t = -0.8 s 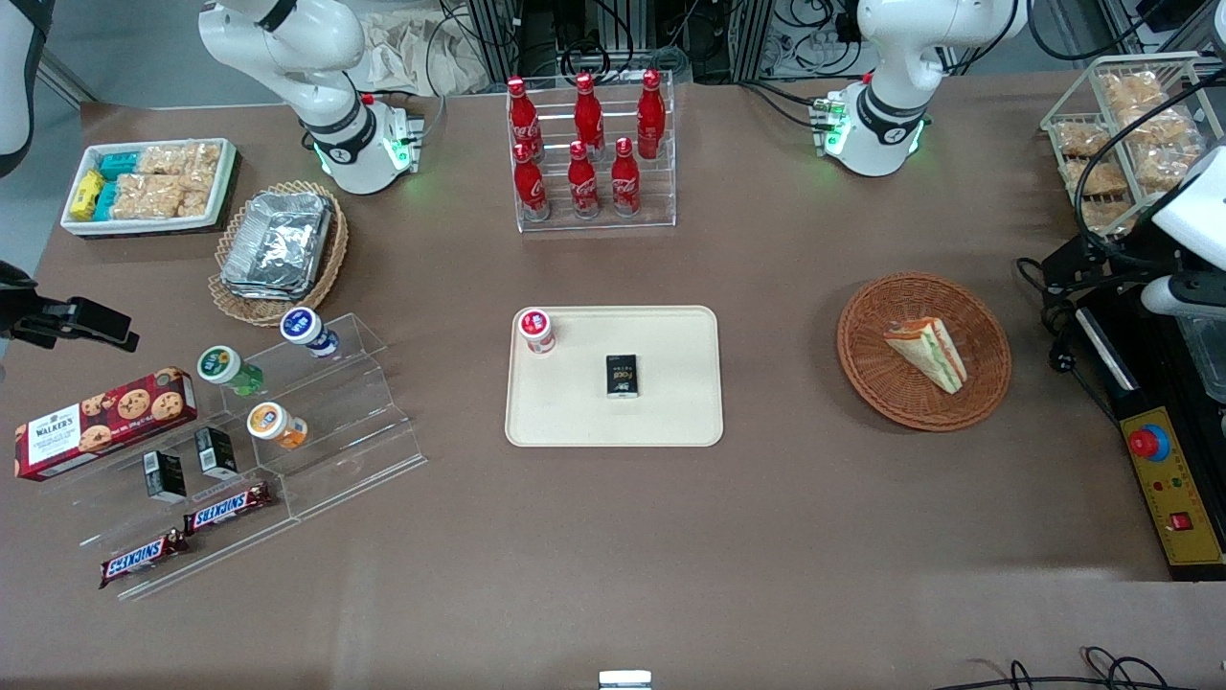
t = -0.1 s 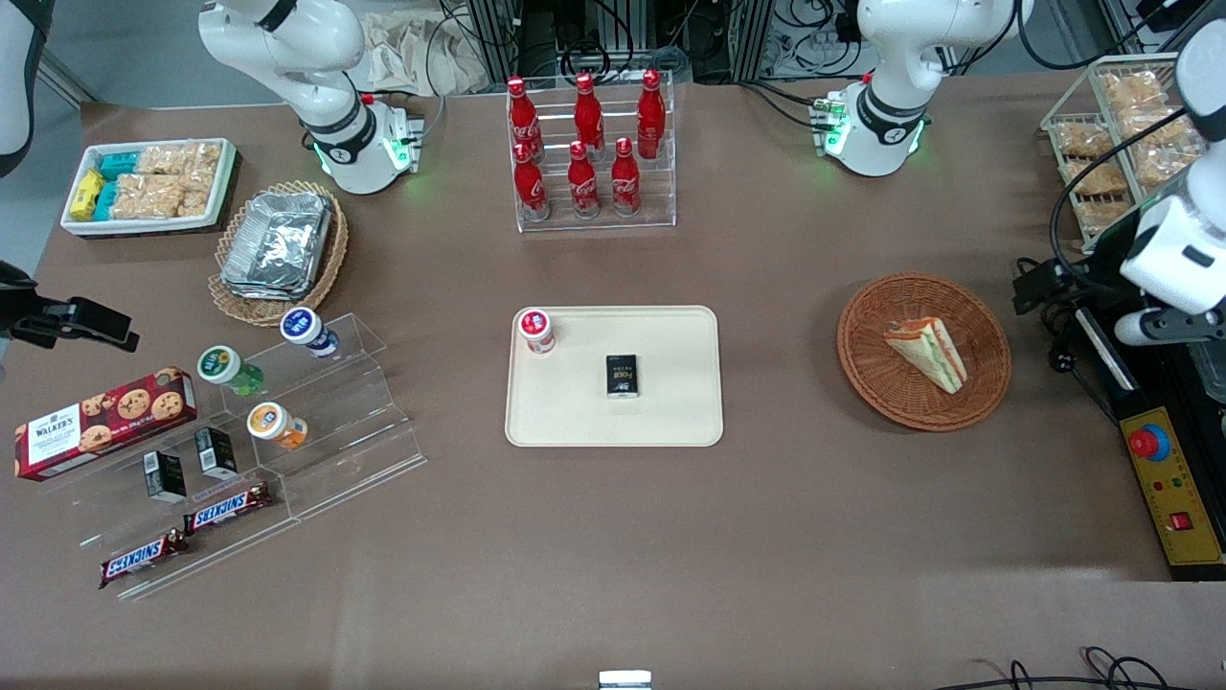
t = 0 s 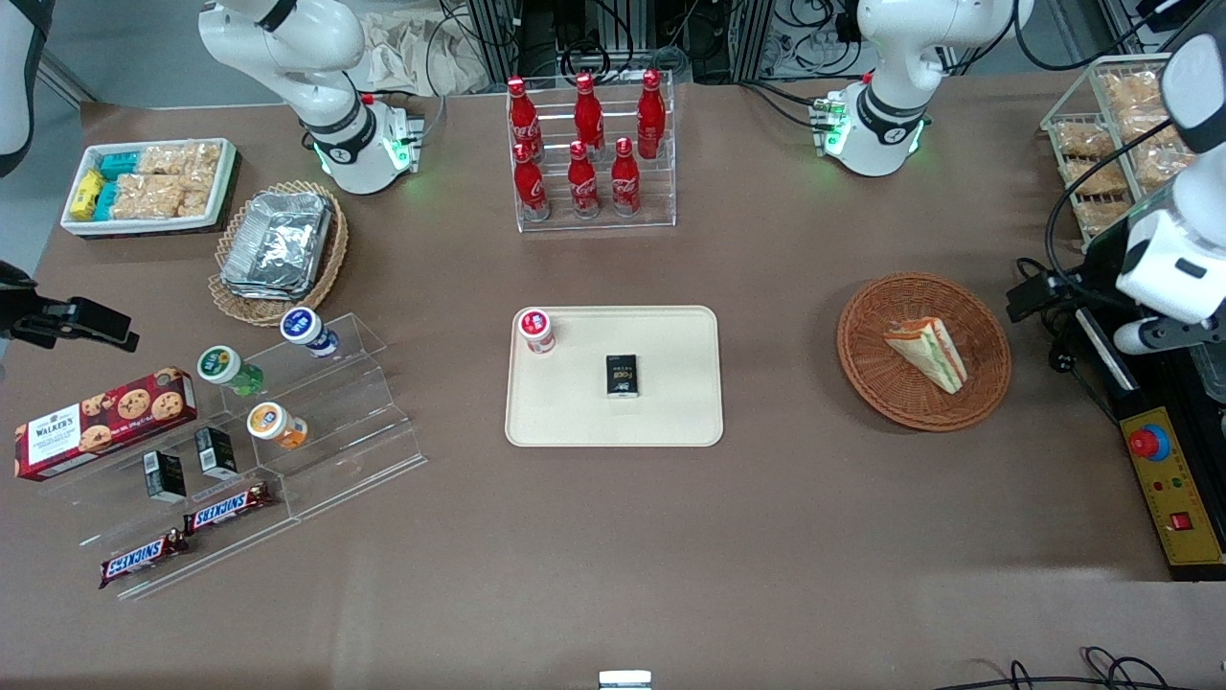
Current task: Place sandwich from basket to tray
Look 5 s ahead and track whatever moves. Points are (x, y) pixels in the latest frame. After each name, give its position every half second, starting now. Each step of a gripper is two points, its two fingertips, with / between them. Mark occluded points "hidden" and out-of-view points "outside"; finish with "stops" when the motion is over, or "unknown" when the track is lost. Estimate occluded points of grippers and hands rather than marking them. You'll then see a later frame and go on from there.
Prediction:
wrapped triangular sandwich: (929, 353) (929, 353) (929, 353) (929, 353) (929, 353) (941, 353) (994, 332) (955, 314) (807, 344) (726, 380) (700, 388)
gripper: (1011, 318)/(1078, 304) (965, 354)/(1003, 319) (942, 371)/(969, 333) (917, 369)/(943, 333) (914, 359)/(933, 334) (925, 354)/(932, 345) (988, 326)/(998, 318) (951, 295)/(966, 290) (781, 305)/(795, 303) (714, 352)/(726, 352) (683, 370)/(694, 369)

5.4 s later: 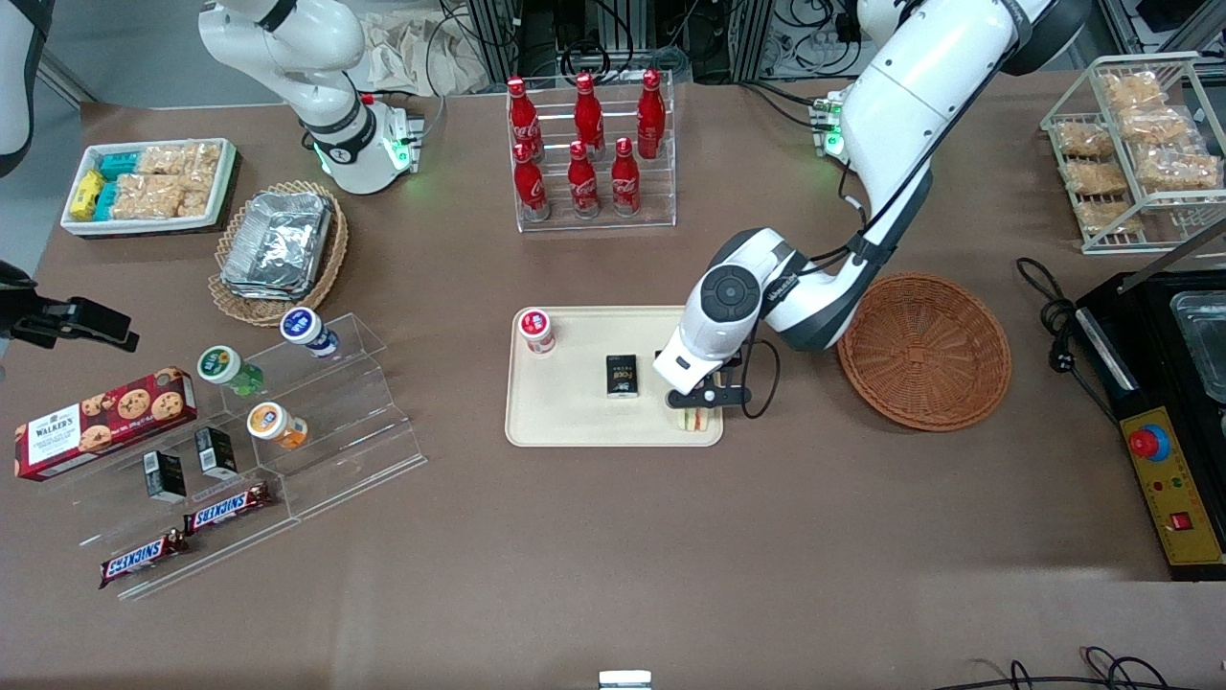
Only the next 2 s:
gripper: (678, 372)/(700, 371) (661, 392)/(713, 381) (767, 398)/(826, 374) (926, 329)/(1000, 318) (987, 305)/(1065, 304)

